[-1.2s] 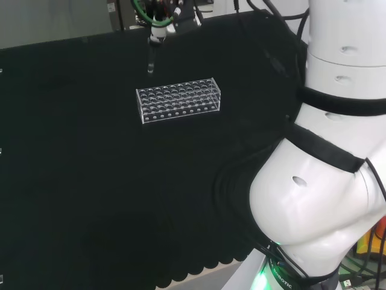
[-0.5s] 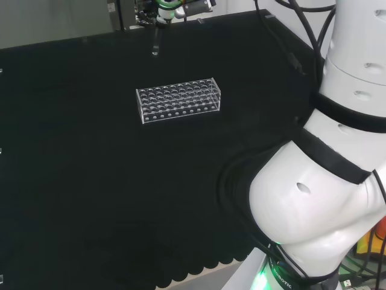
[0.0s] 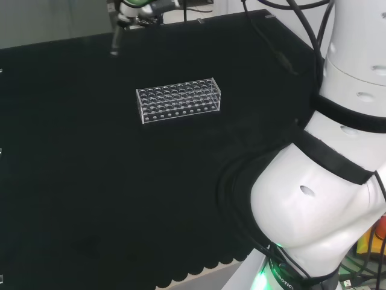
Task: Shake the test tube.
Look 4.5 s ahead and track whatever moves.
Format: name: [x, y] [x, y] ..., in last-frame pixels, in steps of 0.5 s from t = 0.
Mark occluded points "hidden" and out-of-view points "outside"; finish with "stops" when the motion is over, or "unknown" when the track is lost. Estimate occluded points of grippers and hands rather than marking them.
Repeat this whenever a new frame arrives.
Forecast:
clear test tube: [118, 39] [119, 40] [181, 44] [227, 43] [185, 43] [148, 43] [133, 43] [166, 42] [210, 41] [220, 39]
robot's hand: [122, 18] [115, 18] [181, 26] [238, 23] [215, 22] [141, 22] [126, 22] [167, 23] [215, 22] [215, 21]

